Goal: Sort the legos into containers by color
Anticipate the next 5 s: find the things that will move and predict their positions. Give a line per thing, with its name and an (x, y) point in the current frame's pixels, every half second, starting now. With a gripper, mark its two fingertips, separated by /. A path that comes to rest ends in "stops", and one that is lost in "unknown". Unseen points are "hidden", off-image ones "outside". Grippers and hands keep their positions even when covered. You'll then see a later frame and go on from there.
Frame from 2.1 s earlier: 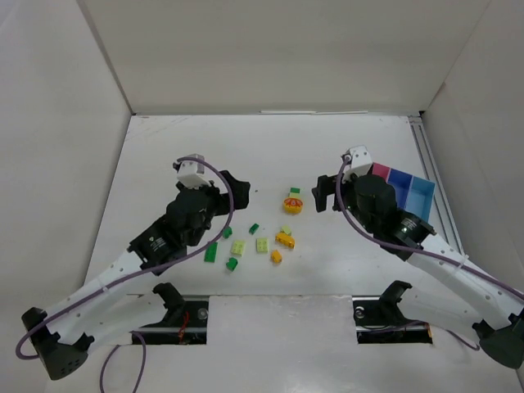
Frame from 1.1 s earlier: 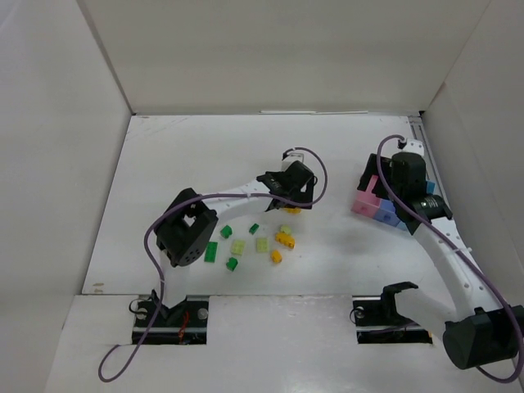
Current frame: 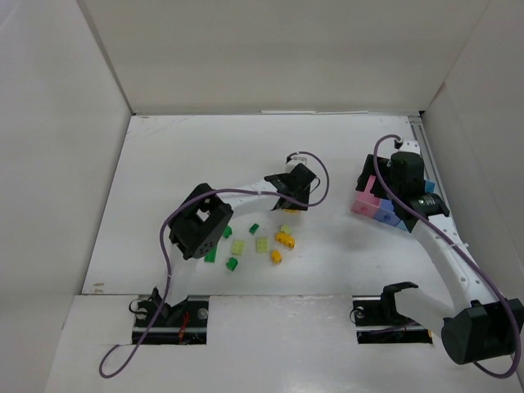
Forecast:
rounded orange lego with red pattern: (292, 205) (293, 201) (295, 188) (298, 192) (298, 192) (299, 192) (295, 194) (294, 193) (294, 191) (294, 192) (292, 196)
dark green square lego: hidden hidden (306, 174) (311, 180) (311, 180) (308, 179) (305, 179) (303, 176) (303, 174) (311, 167) (321, 157)
light green square lego: hidden hidden (300, 179) (306, 184) (306, 185) (303, 183) (300, 184) (298, 182) (298, 180) (305, 173) (315, 163)
robot's left gripper: (284, 203)/(300, 205) (280, 197)/(297, 203) (291, 175)/(306, 189) (298, 183)/(311, 199) (296, 183)/(309, 200) (293, 183)/(307, 200) (292, 184)/(305, 200) (289, 180)/(304, 196) (290, 177)/(305, 193) (290, 177)/(305, 193) (287, 184)/(302, 199)
robot's right gripper: (360, 178)/(388, 185) (355, 180)/(382, 184) (329, 182)/(344, 172) (316, 176)/(328, 168) (310, 178)/(318, 173) (306, 181)/(315, 175) (303, 184)/(310, 177) (302, 183)/(309, 175) (302, 180)/(306, 175) (302, 179)/(305, 175) (318, 163)/(322, 161)

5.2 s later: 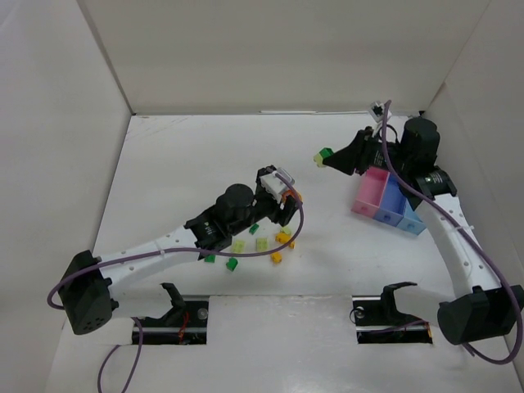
rounded orange lego with red pattern: (292, 197) (332, 183) (370, 173) (372, 175) hidden (370, 195) (370, 195) hidden hidden hidden (370, 195)
dark green square lego: (326, 153) (389, 161) (430, 172) (430, 173) (429, 174) (387, 171) (352, 185) (342, 188) (335, 186) (331, 182) (355, 151)
light green square lego: (319, 159) (383, 164) (425, 173) (426, 175) (423, 176) (380, 173) (343, 188) (333, 191) (326, 190) (319, 188) (312, 180)
robot's left gripper: (286, 185)/(301, 200) (324, 173)/(338, 185) (375, 166)/(387, 178) (372, 176)/(384, 186) (367, 182)/(384, 197) (345, 177)/(361, 199) (316, 186)/(322, 212) (319, 188)/(317, 219) (329, 182)/(327, 206) (328, 187)/(327, 197) (316, 179)/(318, 186)
robot's right gripper: (324, 159)/(328, 156) (403, 158)/(414, 162) (426, 176)/(437, 182) (425, 176)/(436, 183) (422, 177)/(434, 183) (381, 173)/(391, 174) (344, 191)/(348, 180) (339, 198)/(341, 186) (327, 195)/(328, 183) (326, 193)/(328, 182) (341, 159)/(349, 153)

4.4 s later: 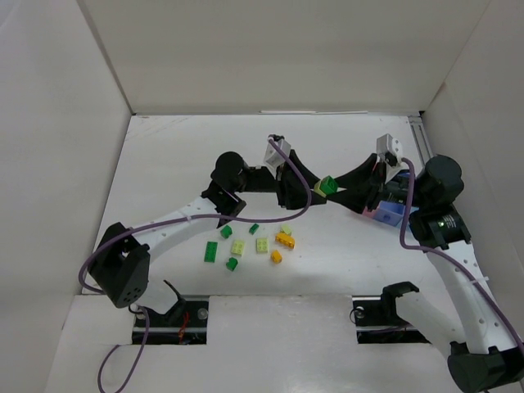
dark green square lego: (328, 185) (352, 154) hidden hidden (391, 196) (389, 205) stops
light green square lego: (320, 188) (313, 181) (304, 177) (296, 172) (296, 174) (302, 186) (305, 191) hidden hidden hidden hidden
robot's left gripper: (328, 187)/(327, 198) (317, 179)/(319, 187) (302, 175)/(308, 180) (295, 173)/(302, 177) (294, 175)/(301, 179) (303, 184)/(307, 190) (310, 192)/(311, 201) (312, 182)/(315, 192) (309, 180)/(313, 189) (306, 175)/(311, 184) (306, 174)/(311, 183)
robot's right gripper: (326, 194)/(328, 182) (336, 167)/(342, 159) (378, 170)/(388, 173) (387, 188)/(397, 192) (388, 191)/(400, 196) (369, 172)/(392, 177) (311, 184)/(324, 168) (298, 180)/(317, 171) (294, 182)/(306, 175) (296, 180)/(303, 176) (297, 177)/(304, 174)

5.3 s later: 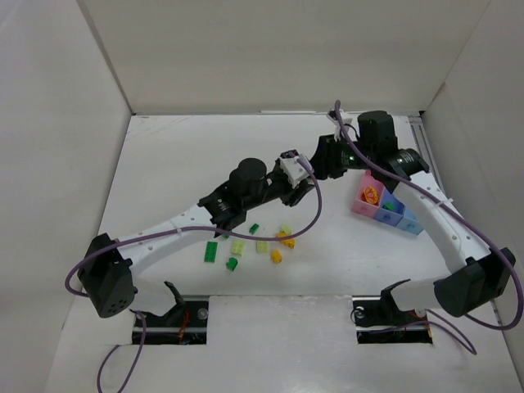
light green square lego: hidden (337, 163) (404, 169) (425, 183) (423, 184) (421, 192) (418, 198) stops
robot's left gripper: (306, 171)/(314, 184) (299, 166)/(317, 194) (246, 153)/(272, 166) (239, 164)/(266, 171) (238, 169)/(264, 175) (236, 171)/(263, 177) (221, 185)/(248, 180) (212, 225)/(237, 211) (213, 227)/(238, 214) (218, 232)/(235, 225) (224, 232)/(232, 229)
robot's right gripper: (300, 172)/(307, 171) (328, 156)/(335, 157) (403, 163)/(414, 168) (426, 180)/(436, 186) (424, 180)/(435, 186) (420, 177)/(438, 186) (375, 151)/(404, 157) (319, 182)/(345, 176) (292, 212)/(315, 200) (302, 208)/(327, 200) (323, 198)/(349, 195)

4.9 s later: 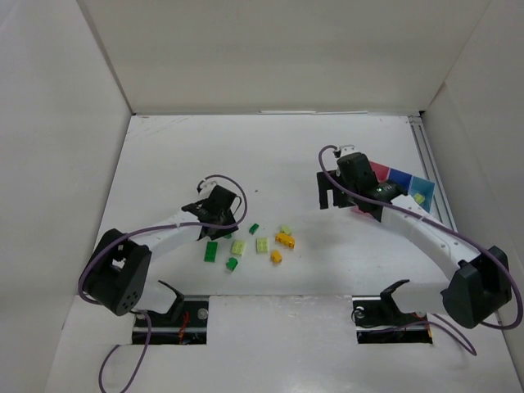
dark green square lego: (227, 232) hidden (271, 186) hidden hidden (292, 172) (293, 168) (301, 167) (329, 166) hidden hidden
robot's left gripper: (224, 232)/(232, 229) (233, 208)/(241, 205) (270, 180)/(276, 179) (286, 174)/(292, 173) (285, 169)/(290, 167) (287, 167)/(293, 166) (290, 166)/(295, 164) (283, 170)/(302, 167) (259, 153)/(282, 147) (204, 146)/(229, 135) (192, 176)/(217, 164)
robot's right gripper: (321, 200)/(347, 195) (318, 204)/(342, 198) (287, 204)/(300, 186) (279, 184)/(294, 169) (278, 180)/(292, 166) (280, 177)/(287, 170) (283, 176)/(290, 169) (286, 177)/(293, 170) (302, 176)/(311, 172) (365, 173)/(376, 174) (387, 191)/(398, 195)

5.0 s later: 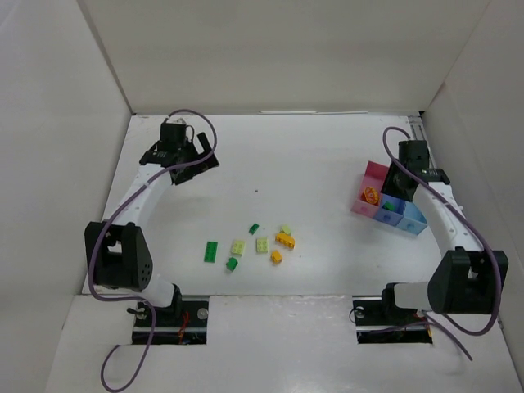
long yellow-orange lego: (285, 240) (285, 240) (285, 240) (285, 240) (285, 240) (285, 240) (285, 227) (292, 205) hidden (370, 193) (370, 192)
robot's left gripper: (192, 176)/(217, 164) (191, 199)/(216, 185) (192, 204)/(217, 190) (190, 219)/(215, 204) (193, 222)/(217, 206) (193, 222)/(217, 206) (194, 223)/(217, 206) (202, 217)/(227, 203) (226, 202)/(252, 195) (228, 200)/(254, 193) (219, 198)/(246, 190)
robot's right gripper: (387, 191)/(398, 195) (392, 190)/(402, 194) (385, 188)/(404, 195) (302, 203)/(319, 191) (284, 244)/(297, 230) (283, 247)/(292, 238) (283, 239)/(288, 234) (332, 190)/(339, 189) (366, 188)/(374, 189) (368, 185)/(377, 187) (334, 178)/(353, 177)

